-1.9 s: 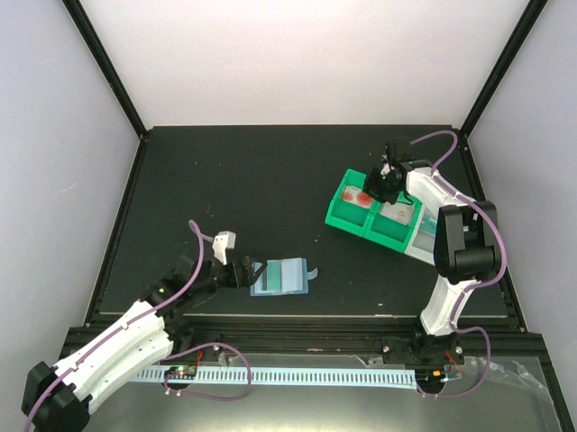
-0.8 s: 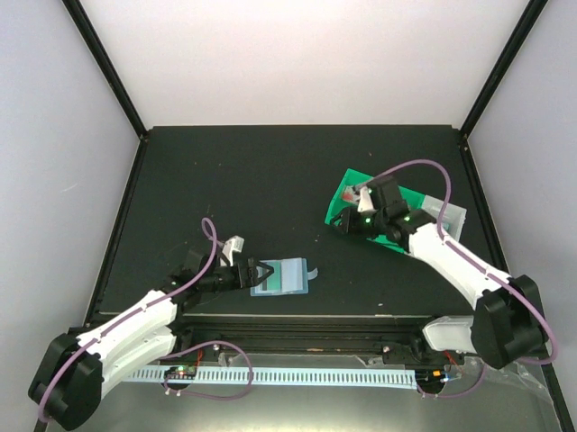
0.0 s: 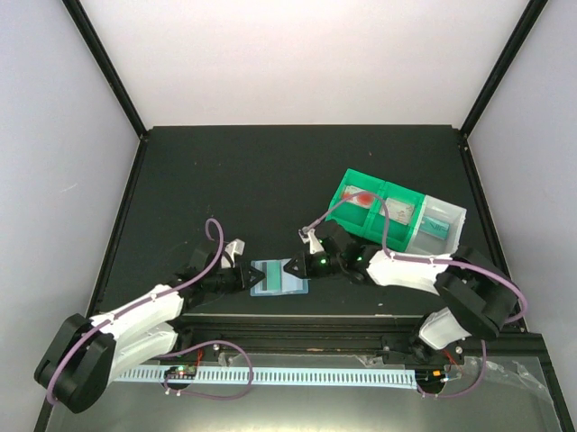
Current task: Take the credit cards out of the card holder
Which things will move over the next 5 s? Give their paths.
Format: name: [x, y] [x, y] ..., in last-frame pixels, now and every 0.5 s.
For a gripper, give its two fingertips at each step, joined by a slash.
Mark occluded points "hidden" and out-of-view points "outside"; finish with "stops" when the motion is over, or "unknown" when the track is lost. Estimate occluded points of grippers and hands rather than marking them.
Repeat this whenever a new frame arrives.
teal VIP card: [271, 275] [271, 275] [271, 275] [270, 275] [271, 274] [273, 274] [274, 274] [275, 274] [279, 273] [289, 268] [291, 251]
robot's left gripper: [260, 277]/[263, 275] [261, 279]/[261, 279] [260, 280]/[260, 280] [259, 280]/[260, 280] [259, 280]/[259, 280] [259, 280]/[259, 280] [259, 280]/[259, 280] [259, 280]/[259, 280] [259, 280]/[259, 280] [254, 276]/[261, 274] [255, 256]/[267, 256]
robot's right gripper: [284, 269]/[289, 269] [280, 275]/[285, 275] [277, 276]/[281, 276] [276, 275]/[277, 275] [277, 275]/[277, 275] [280, 275]/[280, 275] [283, 275]/[284, 275] [283, 275]/[284, 275] [283, 273]/[283, 273] [297, 268]/[297, 268] [296, 253]/[296, 253]

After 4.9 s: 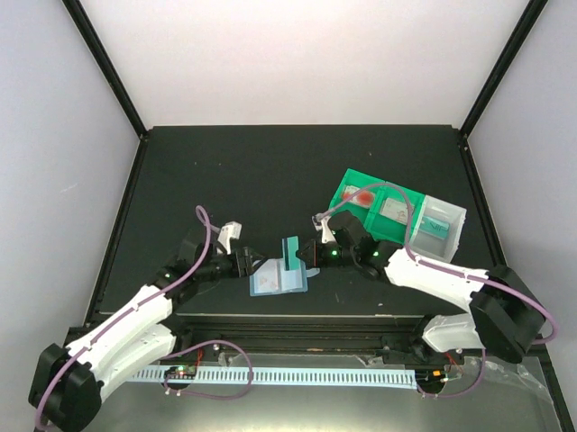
teal VIP card: [291, 254] [292, 234] [289, 243] [281, 251] [280, 252] [278, 251] [277, 255] [278, 260] [278, 260] [292, 251] [331, 231]
robot's left gripper: [254, 258]/[267, 257] [254, 251]/[265, 247] [264, 252]/[267, 242] [267, 255]/[268, 247] [268, 255]/[268, 255] [267, 255]/[267, 255] [266, 261]/[266, 261] [266, 265]/[266, 265] [266, 264]/[266, 264] [261, 261]/[269, 265] [254, 254]/[268, 259]
robot's right gripper: [297, 254]/[297, 254] [300, 236]/[300, 236] [297, 245]/[297, 245] [286, 257]/[286, 257] [285, 261]/[286, 258] [296, 266]/[306, 247] [295, 245]/[306, 233] [293, 257]/[298, 252] [293, 260]/[293, 259] [303, 255]/[303, 255] [341, 233]/[341, 233]

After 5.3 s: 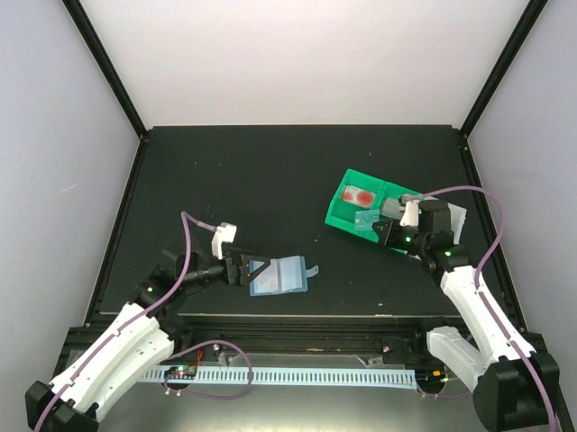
teal VIP card: [367, 220] [406, 210] [438, 203] [436, 209] [434, 215] [434, 217] [434, 219] [435, 221] [436, 224] [436, 224] hidden
robot's left gripper: [253, 254]/[269, 261] [252, 256]/[269, 264] [254, 259]/[270, 267] [255, 261]/[271, 268] [254, 261]/[271, 267] [254, 261]/[271, 267] [254, 261]/[271, 267] [254, 261]/[271, 266] [255, 263]/[273, 267] [256, 274]/[276, 273] [256, 270]/[277, 268]
robot's right gripper: [374, 225]/[374, 225] [412, 210]/[412, 210] [446, 207]/[446, 207] [441, 215]/[441, 215] [433, 215]/[433, 215] [431, 216]/[432, 216] [431, 218]/[432, 219] [438, 217]/[441, 219] [445, 216]/[451, 220] [434, 211]/[441, 216] [374, 222]/[381, 225]

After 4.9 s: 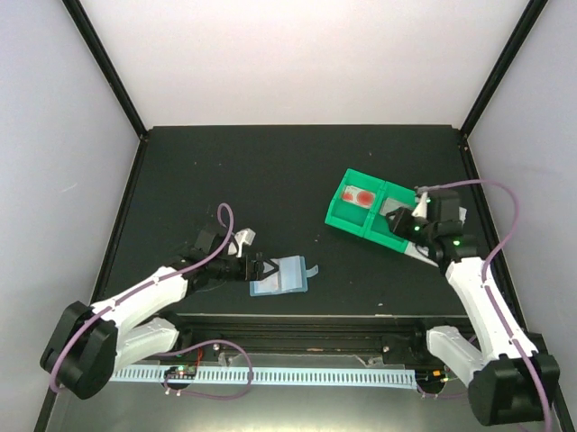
robot's left gripper: [257, 270]/[278, 268] [255, 271]/[276, 267] [251, 268]/[269, 261] [253, 271]/[269, 261] [256, 271]/[271, 261] [257, 272]/[272, 262] [254, 271]/[271, 262] [258, 270]/[273, 261] [261, 275]/[275, 265] [266, 275]/[278, 264] [270, 276]/[282, 266]
robot's right gripper: [386, 216]/[394, 219] [319, 254]/[326, 255] [278, 270]/[285, 269] [275, 276]/[281, 276] [278, 276]/[279, 276] [276, 277]/[276, 277] [275, 278]/[275, 278] [274, 279]/[274, 279] [273, 279]/[275, 279] [276, 276]/[282, 276] [289, 271]/[297, 271]

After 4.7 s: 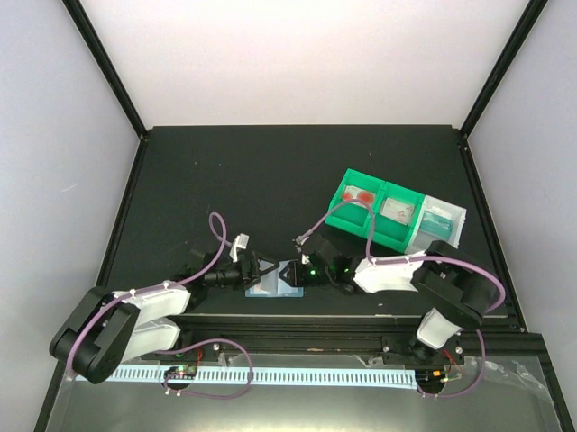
robot's left gripper: [267, 275]/[279, 264] [276, 278]/[289, 268] [278, 277]/[292, 269] [282, 280]/[296, 273] [281, 274]/[297, 270] [250, 267]/[269, 260] [244, 277]/[260, 269] [247, 280]/[260, 273] [249, 281]/[258, 275] [250, 282]/[257, 279] [252, 282]/[257, 280]
robot's right gripper: [280, 275]/[287, 275] [296, 269]/[303, 268] [298, 267]/[306, 266] [302, 266]/[310, 266] [306, 265]/[314, 264] [293, 261]/[300, 260] [265, 266]/[272, 265] [265, 275]/[272, 273] [273, 282]/[278, 282] stops

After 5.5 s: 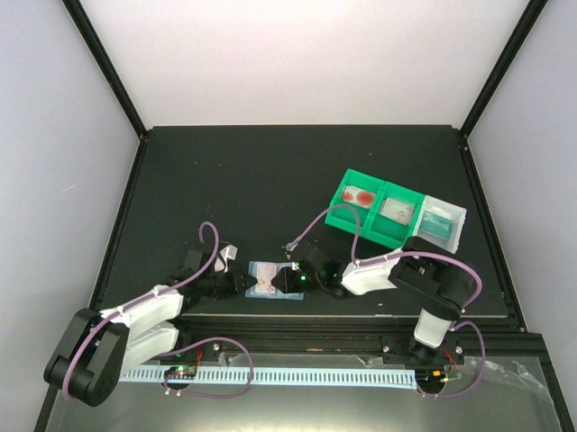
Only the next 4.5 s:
white floral card: [266, 278] [268, 278] [272, 276] [274, 275] [276, 273] [279, 273] [281, 275] [282, 277] [277, 283] [277, 283]
robot's left gripper: [253, 282]/[256, 281] [253, 283]/[255, 282] [254, 282]/[255, 282] [254, 282]/[255, 282] [254, 282]/[254, 282] [254, 282]/[255, 281] [249, 275]/[260, 271] [257, 264]/[266, 265] [265, 268]/[266, 269] [266, 271]/[266, 272]
robot's right gripper: [272, 282]/[276, 282] [276, 281]/[276, 281] [282, 277]/[282, 277] [278, 279]/[282, 280] [278, 277]/[278, 277] [289, 272]/[289, 272] [296, 267]/[296, 267] [293, 274]/[293, 274] [286, 284]/[286, 284] [285, 284]/[286, 281]

